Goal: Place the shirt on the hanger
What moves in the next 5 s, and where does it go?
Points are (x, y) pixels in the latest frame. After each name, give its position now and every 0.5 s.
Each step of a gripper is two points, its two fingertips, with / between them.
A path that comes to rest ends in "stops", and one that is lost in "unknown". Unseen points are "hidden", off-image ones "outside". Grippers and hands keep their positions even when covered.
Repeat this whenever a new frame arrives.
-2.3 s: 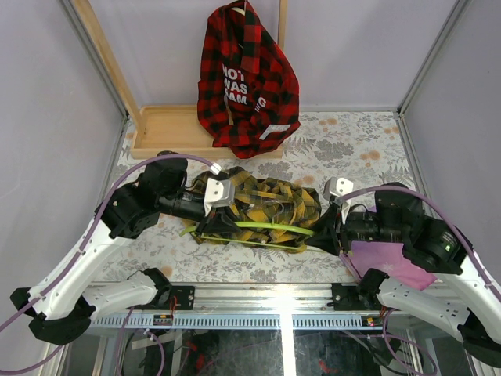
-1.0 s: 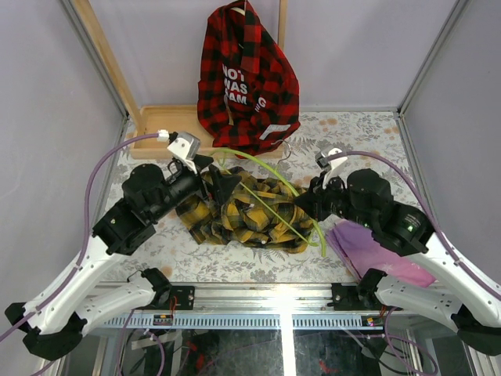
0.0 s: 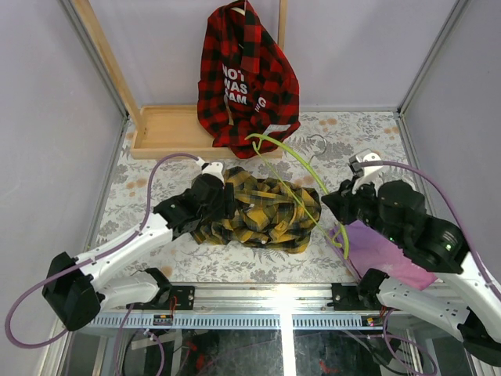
lime green hanger: (301, 186) (312, 202) (313, 214) (308, 218) (304, 207) (289, 185) (277, 172) (268, 169) (278, 175) (293, 187) (312, 191)
yellow plaid shirt: (254, 210) (254, 210) (254, 210) (253, 210) (251, 206) (248, 201) (247, 198) (247, 194) (248, 195) (253, 199) (268, 201)
left gripper: (229, 184)/(233, 213) (225, 195)/(227, 213) (224, 196)/(226, 207) (226, 188)/(227, 197) (230, 173)/(231, 180) (244, 158)/(246, 164) (263, 160)/(265, 166) (274, 167)/(276, 174) (244, 159)/(252, 174) (217, 164)/(232, 181) (200, 171)/(218, 180)
right gripper: (323, 196)/(322, 201) (338, 210)/(337, 215) (343, 223)/(342, 227) (333, 223)/(331, 228) (328, 213)/(327, 217) (314, 196)/(313, 200) (301, 185)/(300, 190) (293, 184)/(292, 189) (307, 191)/(305, 197) (328, 205)/(325, 212) (354, 213)/(350, 220)

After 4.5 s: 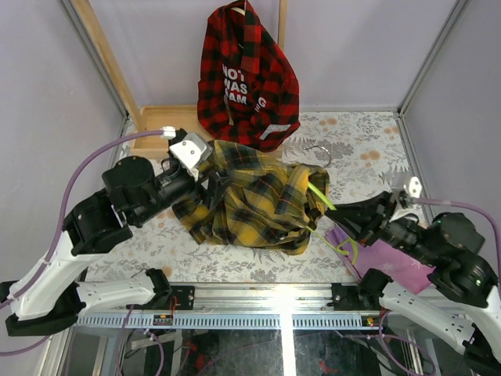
lime green hanger: (294, 188) (313, 191) (320, 197) (317, 195) (313, 194) (312, 186) (308, 182) (294, 196) (282, 211) (278, 212) (275, 214)
yellow plaid shirt: (253, 199) (268, 202) (271, 206) (265, 199) (265, 200) (268, 201) (267, 200) (262, 212) (256, 224) (254, 226) (252, 227)
left gripper: (215, 164)/(231, 181) (201, 170)/(218, 179) (215, 155)/(219, 163) (202, 136)/(205, 143) (213, 124)/(215, 133) (190, 120)/(212, 135) (194, 109)/(223, 137) (229, 128)/(246, 162) (255, 161)/(258, 192) (258, 176)/(259, 201) (259, 188)/(261, 203)
right gripper: (329, 206)/(326, 213) (355, 213)/(351, 221) (365, 221)/(362, 229) (369, 226)/(366, 234) (368, 228)/(365, 236) (361, 217)/(358, 224) (356, 211)/(352, 218) (342, 213)/(338, 221) (329, 218)/(326, 226) (326, 218)/(322, 227) (324, 215)/(320, 224)

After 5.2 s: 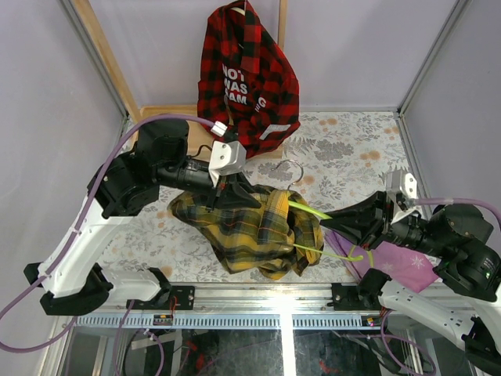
lime green hanger: (274, 215) (249, 216) (238, 185) (231, 164) (233, 163) (234, 161) (233, 157) (233, 157) (230, 179) (229, 188) (228, 192)
yellow plaid shirt: (250, 228) (241, 233) (238, 222) (236, 214) (236, 213) (236, 212) (236, 210) (236, 211) (239, 218) stops
left gripper: (258, 193)/(261, 206) (226, 201)/(229, 211) (211, 179)/(216, 188) (203, 163)/(209, 171) (205, 161)/(211, 169) (208, 158)/(214, 167) (209, 156)/(215, 164) (209, 157)/(215, 164) (205, 177)/(211, 185) (203, 185)/(208, 193) (200, 189)/(206, 197)
right gripper: (324, 213)/(320, 222) (362, 198)/(351, 215) (330, 196)/(317, 207) (296, 192)/(284, 198) (284, 193)/(273, 199) (279, 197)/(269, 202) (278, 198)/(270, 203) (276, 201)/(273, 205) (302, 180)/(301, 184) (318, 178)/(317, 181) (322, 177)/(321, 181)

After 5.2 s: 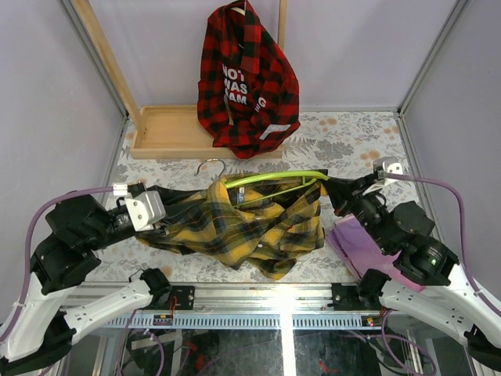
lime green hanger: (227, 193) (227, 195) (225, 198) (225, 205) (228, 209) (233, 193) (239, 176) (239, 167) (239, 163) (240, 160) (247, 167)
yellow plaid shirt: (239, 222) (240, 222) (239, 222) (238, 224) (238, 225) (241, 218) (244, 208) (244, 203) (246, 200) (249, 198) (256, 204)
left gripper: (199, 191)/(204, 199) (199, 193)/(204, 202) (196, 195)/(202, 204) (195, 199)/(200, 208) (197, 198)/(202, 206) (202, 180)/(207, 189) (207, 161)/(214, 170) (208, 153)/(216, 162) (209, 150)/(217, 159) (211, 150)/(219, 158) (214, 154)/(223, 162)
right gripper: (323, 177)/(322, 181) (330, 180)/(328, 184) (329, 179)/(327, 183) (333, 181)/(331, 186) (343, 188)/(341, 193) (346, 184)/(343, 188) (333, 173)/(331, 177) (304, 168)/(302, 172) (294, 163)/(292, 167) (301, 160)/(299, 164) (340, 169)/(339, 172)

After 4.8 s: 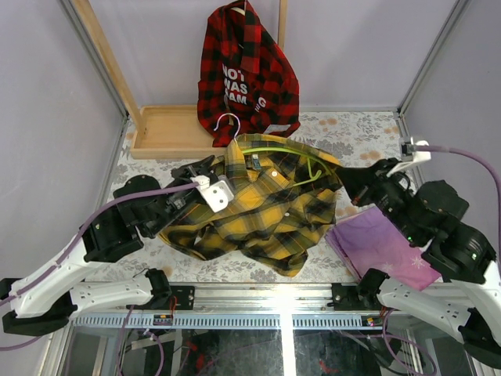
lime green hanger: (247, 167) (248, 168) (248, 153) (256, 156) (262, 164) (277, 170) (282, 171) (291, 169) (321, 156) (332, 151) (339, 159)
yellow plaid shirt: (255, 204) (258, 204) (258, 198) (262, 199) (266, 205) (272, 212) (274, 214) (275, 212) (296, 200) (303, 193) (310, 197)
left gripper: (214, 155)/(223, 162) (214, 153)/(224, 161) (213, 141)/(224, 150) (225, 146)/(234, 156) (232, 154)/(241, 163) (246, 161)/(253, 171) (250, 163)/(258, 172) (230, 151)/(254, 182) (210, 160)/(235, 194) (205, 166)/(232, 191) (208, 165)/(233, 185)
right gripper: (337, 168)/(336, 172) (346, 170)/(344, 174) (312, 167)/(310, 172) (279, 155)/(276, 160) (318, 148)/(306, 157) (290, 141)/(281, 148) (270, 135)/(263, 140) (278, 132)/(274, 136) (316, 113)/(312, 118) (336, 101)/(331, 106) (347, 110)/(342, 115)

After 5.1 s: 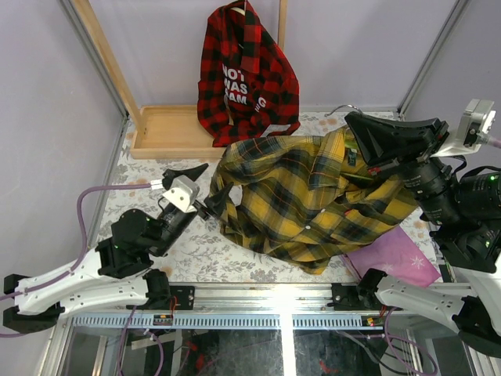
lime green hanger: (341, 161) (337, 163) (329, 164) (329, 168) (316, 184) (306, 199) (305, 211) (303, 213) (287, 197) (273, 173) (275, 159)
yellow plaid shirt: (312, 197) (311, 199) (306, 199) (314, 207) (310, 216) (306, 223) (305, 228) (304, 231) (294, 222) (284, 209) (281, 202)
left gripper: (208, 164)/(233, 183) (194, 166)/(206, 171) (177, 159)/(193, 169) (178, 158)/(207, 190) (232, 171)/(248, 208) (271, 184)/(275, 222) (268, 195)/(267, 228) (278, 204)/(277, 220) (263, 196)/(265, 206) (248, 181)/(252, 190) (253, 167)/(258, 176)
right gripper: (349, 112)/(344, 117) (356, 123)/(352, 128) (357, 127)/(352, 133) (351, 133)/(346, 138) (328, 153)/(324, 158) (311, 172)/(307, 178) (308, 187)/(305, 194) (306, 189)/(304, 198) (331, 174)/(320, 190) (345, 153)/(330, 172) (320, 137)/(312, 152)

